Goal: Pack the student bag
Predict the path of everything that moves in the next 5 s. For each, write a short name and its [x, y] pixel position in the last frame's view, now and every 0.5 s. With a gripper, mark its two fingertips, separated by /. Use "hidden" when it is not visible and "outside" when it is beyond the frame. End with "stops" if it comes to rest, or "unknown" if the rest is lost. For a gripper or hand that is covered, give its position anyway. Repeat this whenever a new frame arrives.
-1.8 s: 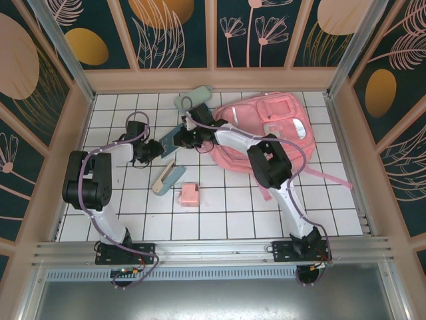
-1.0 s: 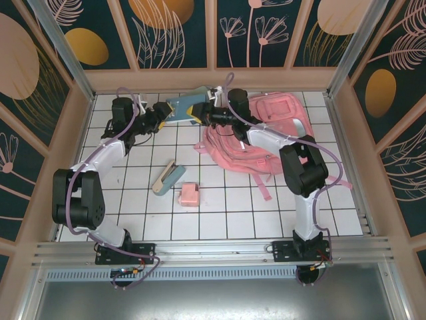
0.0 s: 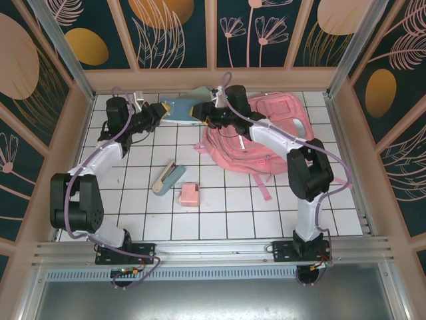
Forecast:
pink backpack: [258, 133] [258, 133] [258, 133] [255, 133] [249, 130] [244, 128] [244, 128] [247, 129] [248, 132] [249, 134] [250, 136]
blue notebook: [181, 111] [174, 113] [174, 116] [176, 121] [197, 125] [223, 127] hidden hidden hidden hidden hidden
robot's left gripper: [167, 110]/[168, 108] [160, 113]/[161, 111] [160, 114]/[161, 113] [161, 120]/[162, 119] [182, 125]/[182, 124] [220, 122]/[221, 121] [250, 123]/[252, 122] [235, 125]/[248, 119] [194, 122]/[206, 116] [187, 109]/[194, 106] [186, 95]/[194, 91]
robot's right gripper: [191, 113]/[197, 117] [214, 122]/[226, 121] [226, 132]/[233, 131] [229, 129]/[230, 129] [232, 108]/[232, 108] [245, 98]/[245, 98] [248, 97]/[249, 97] [255, 100]/[255, 101] [252, 109]/[252, 109] [251, 112]/[251, 112] [246, 117]/[246, 118]

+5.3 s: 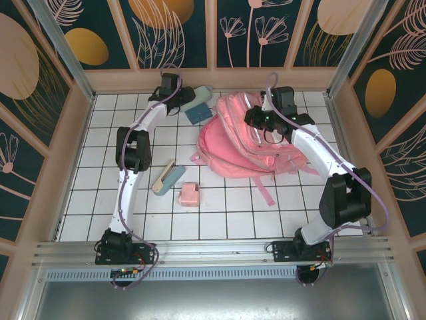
green pencil case: [194, 99] [182, 118] [175, 131] [174, 131] [180, 125] [181, 123] [179, 120] [195, 124] [217, 131] [239, 137] [242, 140]
robot's left gripper: [184, 98]/[191, 94] [170, 119]/[177, 115] [164, 132]/[178, 125] [155, 131]/[176, 130] [166, 136]/[186, 140] [167, 137]/[186, 140] [170, 135]/[183, 136] [197, 132]/[210, 131] [234, 152]/[246, 151] [232, 148]/[253, 146] [205, 145]/[226, 143]
robot's right gripper: [246, 117]/[246, 118] [245, 118]/[246, 118] [241, 119]/[242, 120] [242, 118]/[242, 119] [242, 117]/[243, 118] [242, 117]/[243, 118] [244, 116]/[244, 116] [250, 110]/[251, 110] [251, 110]/[251, 110] [252, 109]/[253, 109] [249, 112]/[250, 112]

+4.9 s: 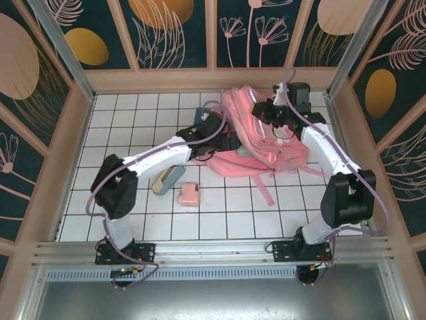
blue and beige stapler: [168, 178] [168, 178] [168, 178] [170, 178] [172, 178] [186, 168] [204, 156] [221, 144] [225, 143] stops
robot's left gripper: [213, 143]/[235, 140] [173, 159]/[188, 158] [156, 164]/[170, 163] [161, 170]/[170, 170] [166, 170]/[167, 170] [170, 161]/[170, 161] [198, 130]/[198, 130] [216, 137]/[216, 137] [211, 134]/[223, 129] [185, 114]/[196, 110] [187, 121]/[197, 119]
robot's right gripper: [251, 111]/[251, 111] [244, 116]/[245, 116] [243, 117]/[243, 117] [243, 117]/[243, 117] [243, 117]/[243, 118] [246, 115]/[246, 115] stops

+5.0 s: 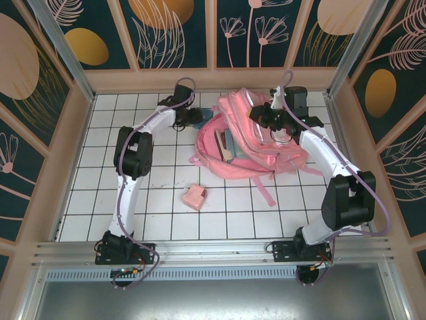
small dark blue wallet: [203, 118] [200, 113] [198, 107] [215, 124] [238, 144] [242, 139] hidden hidden hidden hidden hidden
robot's left gripper: [187, 121]/[197, 119] [198, 117]/[198, 117] [191, 109]/[191, 109] [204, 124]/[204, 124] [233, 142]/[233, 142] [241, 134]/[241, 134] [238, 130]/[242, 129] [219, 134]/[235, 131] [190, 168]/[207, 169] [187, 190]/[204, 195] [189, 194]/[200, 198]
robot's right gripper: [249, 114]/[249, 114] [248, 114]/[249, 114] [249, 112]/[250, 112] [252, 110]/[253, 110] [255, 108]/[255, 108] [255, 109]/[255, 109] [255, 109]/[255, 110] [254, 110]/[255, 111] stops

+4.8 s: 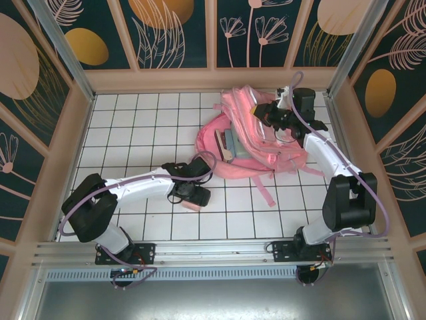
blue and beige stapler: [225, 145] [225, 145] [225, 146] [225, 148] [227, 151] [228, 153] [229, 155] [229, 157] [229, 157] [225, 156] [225, 156]
pink pencil sharpener: [194, 198] [197, 189] [210, 155] hidden [222, 128] stops
robot's left gripper: [187, 194]/[203, 200] [189, 190]/[201, 195] [201, 141]/[214, 143] [209, 115]/[221, 115] [215, 119]/[227, 119] [214, 133]/[226, 133] [215, 130]/[234, 131] [199, 115]/[218, 115] [194, 133]/[204, 134] [195, 131]/[195, 131] [200, 122]/[200, 122]

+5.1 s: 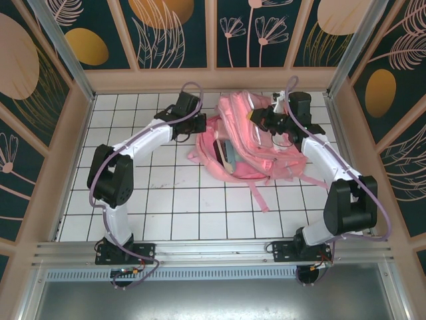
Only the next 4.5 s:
pink backpack: [250, 139] [241, 142] [240, 141] [235, 140] [224, 142] [214, 143] [208, 144] [205, 144] [209, 141] [213, 136]
blue and beige stapler: [225, 156] [220, 162] hidden hidden hidden hidden hidden [234, 163] hidden hidden
pink pencil sharpener: [222, 131] [210, 139] hidden hidden hidden hidden hidden hidden hidden hidden
robot's left gripper: [201, 124]/[201, 124] [190, 138]/[190, 138] [187, 139]/[187, 139] [179, 141]/[179, 141] [181, 172]/[182, 172] [229, 178]/[234, 179] [233, 160]/[255, 165] [213, 124]/[237, 125] [192, 125]/[217, 124] [171, 156]/[193, 151]
robot's right gripper: [248, 116]/[249, 116] [230, 121]/[231, 121] [238, 146]/[246, 149] [244, 183]/[253, 188] [248, 151]/[254, 155] [241, 126]/[247, 129] [252, 124]/[262, 128] [252, 160]/[263, 165] [244, 173]/[247, 176] [264, 146]/[265, 147]

